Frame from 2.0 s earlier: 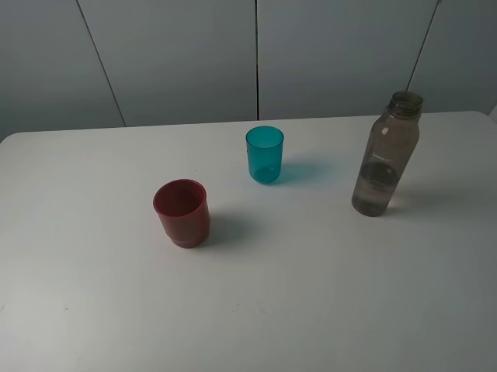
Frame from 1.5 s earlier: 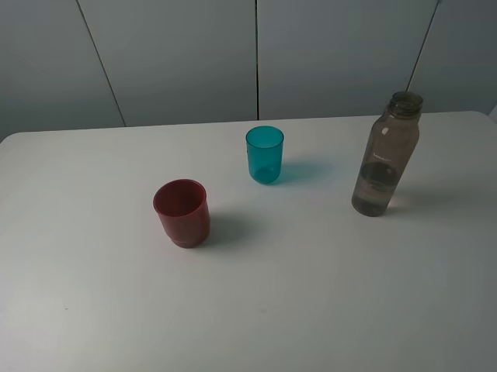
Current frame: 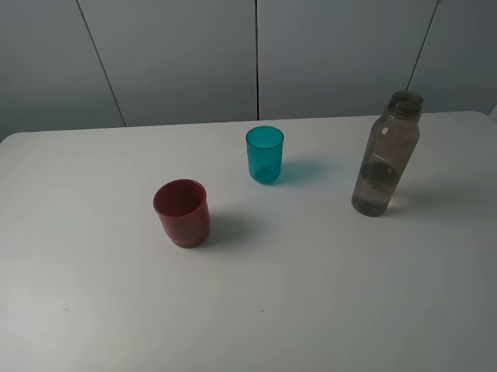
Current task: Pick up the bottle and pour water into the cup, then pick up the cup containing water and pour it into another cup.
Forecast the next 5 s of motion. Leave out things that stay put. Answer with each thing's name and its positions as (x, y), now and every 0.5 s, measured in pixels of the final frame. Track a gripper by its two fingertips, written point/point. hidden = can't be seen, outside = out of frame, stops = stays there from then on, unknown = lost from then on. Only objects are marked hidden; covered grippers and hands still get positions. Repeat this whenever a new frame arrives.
black robot gripper: outside outside outside (401, 169)/(418, 160) (379, 194)/(410, 185) (365, 193)/(405, 185) (358, 185)/(402, 178) (354, 178)/(400, 171) (350, 171)/(399, 165) (349, 168)/(399, 162) (348, 163)/(399, 159)

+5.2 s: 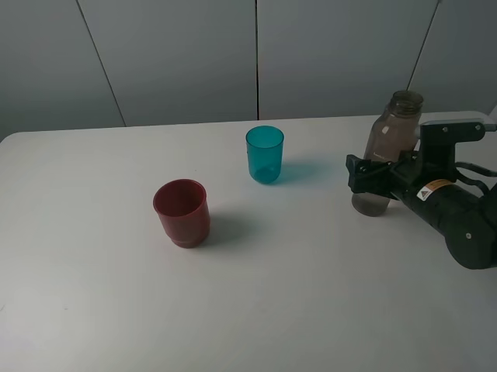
smoky transparent bottle: (386, 155) (388, 152) (389, 148) (374, 109) (356, 72) (338, 86) (326, 97) (326, 101) (327, 104) (328, 103) (329, 100)
black robot gripper: (347, 160)/(398, 157) (356, 159)/(394, 156) (355, 155)/(394, 152) (342, 119)/(380, 116) (328, 87)/(364, 83) (317, 104)/(348, 90) (312, 119)/(336, 91) (318, 126)/(331, 84) (323, 131)/(328, 81) (327, 131)/(327, 79) (330, 128)/(325, 78)

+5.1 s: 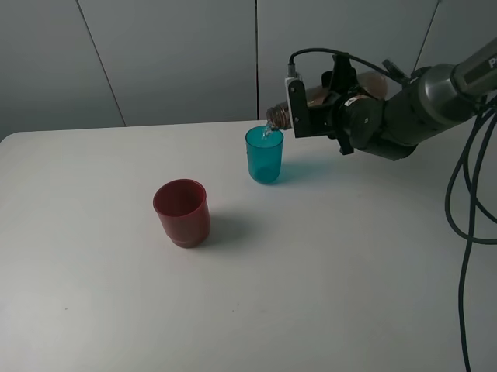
smoky transparent bottle: (329, 100) (331, 100) (330, 95) (329, 94) (326, 90) (322, 83) (323, 80) (321, 79) (320, 78) (321, 79) (323, 82)
black robot gripper: (331, 128)/(325, 78) (332, 127)/(325, 78) (332, 122)/(324, 73) (332, 121)/(323, 72) (331, 116)/(319, 69) (329, 109)/(315, 62) (329, 106)/(314, 60) (330, 104)/(311, 59) (330, 102)/(309, 58) (327, 104)/(315, 58) (323, 108)/(322, 59)

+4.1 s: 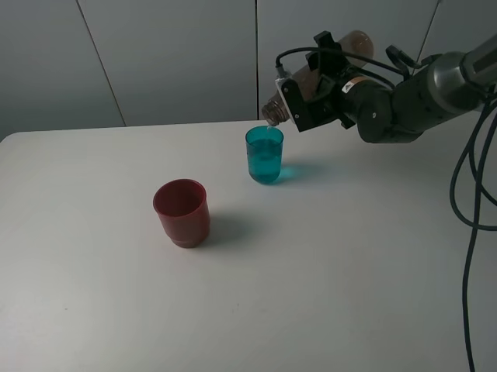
smoky transparent bottle: (320, 77) (322, 80) (323, 82) (330, 83) (369, 79) (381, 93) (376, 104) (372, 109) stops
black robot gripper: (330, 102)/(308, 58) (326, 105)/(316, 58) (322, 108)/(323, 59) (320, 110)/(337, 60) (341, 96)/(376, 82) (353, 104)/(388, 101) (350, 113)/(384, 110) (346, 116)/(380, 113) (340, 120)/(384, 116) (347, 130)/(393, 125) (341, 161)/(389, 150)

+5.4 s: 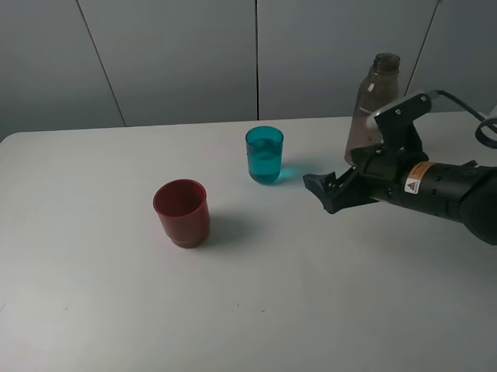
teal translucent cup: (265, 154) (265, 154) (265, 154) (265, 154) (265, 154) (265, 154) (265, 154) (264, 154) (263, 154) (259, 147) (248, 130)
black robot gripper: (304, 179)/(353, 154) (263, 177)/(305, 152) (251, 178)/(293, 154) (246, 170)/(288, 147) (243, 168)/(284, 145) (239, 167)/(281, 144) (235, 163)/(279, 141) (235, 160)/(277, 140) (237, 159)/(275, 142) (234, 153)/(270, 137) (221, 138)/(260, 122)

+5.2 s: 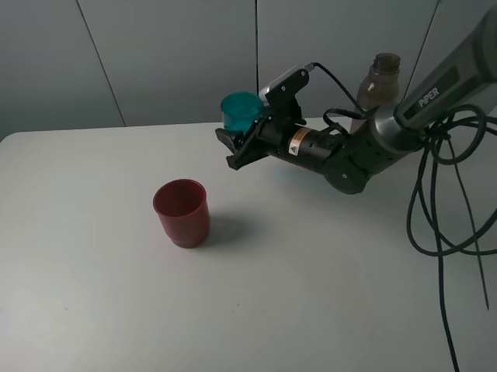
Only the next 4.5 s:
teal translucent cup: (244, 122) (227, 131) (212, 139) (197, 146) (196, 149) (194, 143) (191, 134) (188, 129) (185, 127) (182, 132)
black robot gripper: (216, 132)/(256, 115) (205, 144)/(238, 119) (195, 155)/(222, 122) (185, 167)/(205, 124) (192, 173)/(191, 122) (198, 168)/(182, 112) (201, 156)/(177, 102) (202, 149)/(171, 101) (204, 142)/(163, 106) (203, 145)/(159, 111)

